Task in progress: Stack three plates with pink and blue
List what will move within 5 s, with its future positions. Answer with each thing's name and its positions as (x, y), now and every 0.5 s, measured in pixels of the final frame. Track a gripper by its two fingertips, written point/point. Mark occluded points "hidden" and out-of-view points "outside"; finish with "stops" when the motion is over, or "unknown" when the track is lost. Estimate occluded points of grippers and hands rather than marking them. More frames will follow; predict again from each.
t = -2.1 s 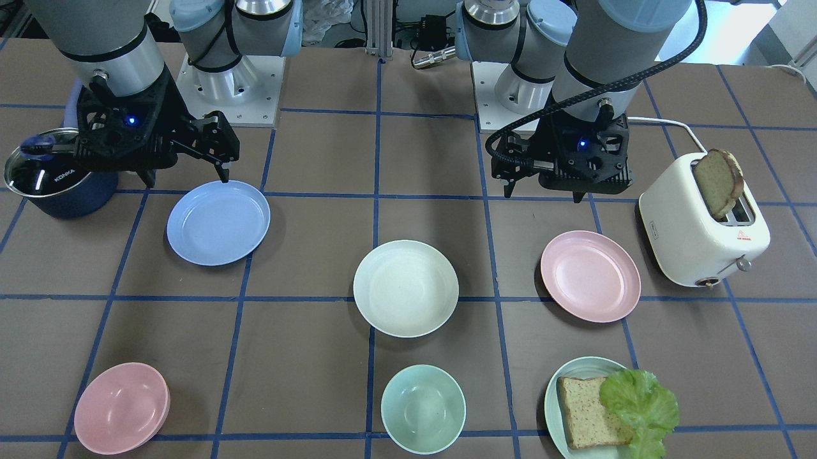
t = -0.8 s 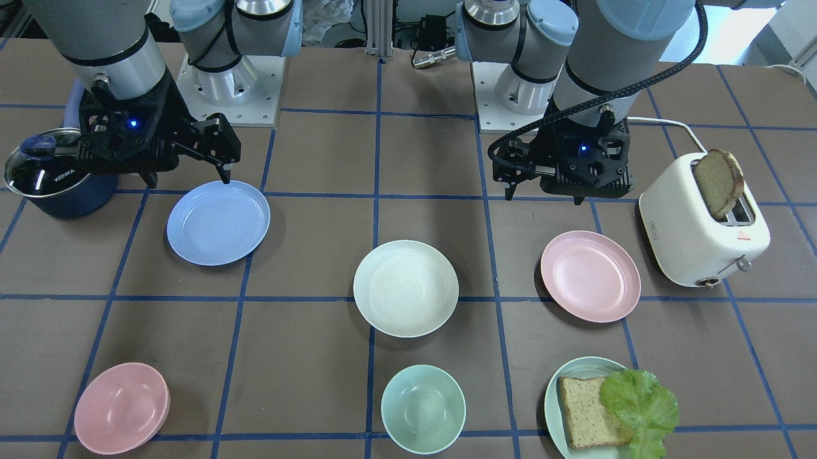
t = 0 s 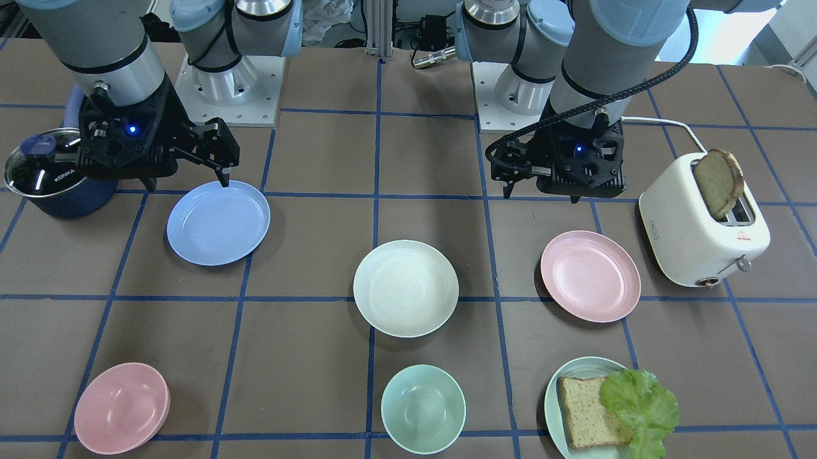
pink plate: (590, 275) (590, 275) (590, 275) (590, 275) (589, 276) (586, 278) (582, 279) (573, 284) (562, 289) (497, 284) (439, 279)
robot's left gripper: (570, 198)/(509, 194) (570, 198)/(509, 194) (586, 205)/(525, 202) (589, 247)/(535, 244) (561, 274)/(517, 272) (546, 276)/(513, 275) (537, 278)/(519, 277) (532, 279)/(527, 279) (520, 277)/(517, 277) (456, 272)/(454, 272) (381, 263)/(378, 263)
robot's right gripper: (225, 182)/(159, 186) (223, 181)/(157, 185) (209, 186)/(144, 188) (160, 195)/(105, 196) (147, 199)/(97, 200) (160, 207)/(112, 207) (183, 213)/(139, 212) (184, 219)/(153, 219) (178, 222)/(158, 221) (181, 222)/(179, 222) (170, 223)/(168, 223)

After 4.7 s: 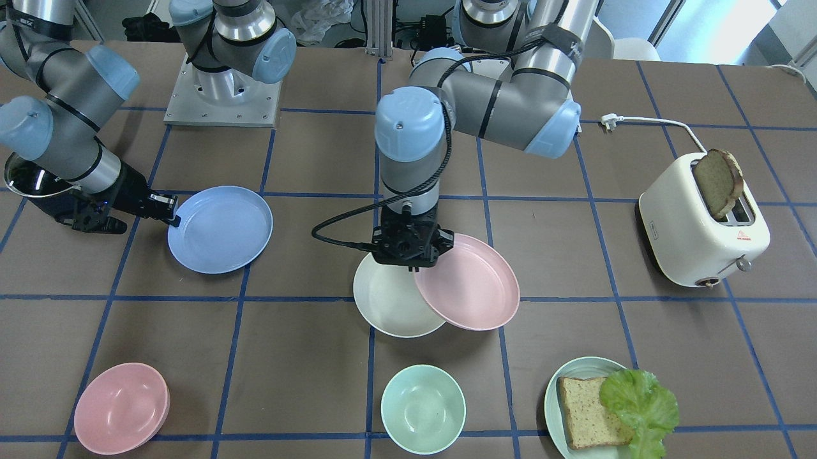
pink plate: (466, 282) (418, 276) (406, 284) stops
blue plate: (220, 229) (201, 234) (181, 238) (185, 240) (196, 242) (220, 245) (276, 252) (332, 259) (379, 266) (396, 274) (397, 279)
robot's left gripper: (420, 269)/(418, 269) (365, 263)/(363, 263) (361, 259)/(358, 258) (381, 268)/(341, 263) (438, 241)/(385, 233) (512, 187)/(454, 185) (537, 177)/(478, 177) stops
robot's right gripper: (179, 223)/(177, 222) (158, 224)/(156, 224) (132, 227)/(131, 227) (120, 226)/(118, 226) (107, 227)/(105, 227) (176, 229)/(174, 229) (259, 231)/(257, 231) (297, 240)/(295, 240) (336, 244)/(334, 244) (351, 254)/(350, 254) (352, 261)/(349, 261)

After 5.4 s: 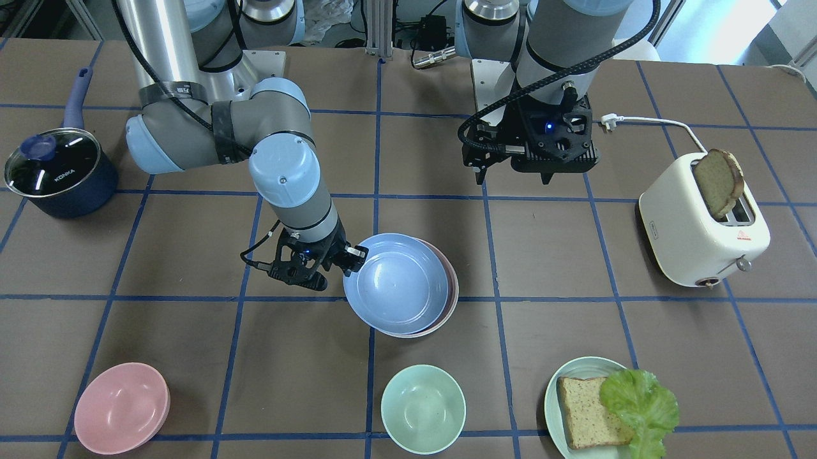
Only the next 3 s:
robot's right gripper: (348, 269)/(330, 265) (318, 270)/(277, 264) (267, 267)/(215, 260) (222, 224)/(160, 222) (211, 199)/(145, 198) (207, 200)/(141, 199) (195, 192)/(126, 189)

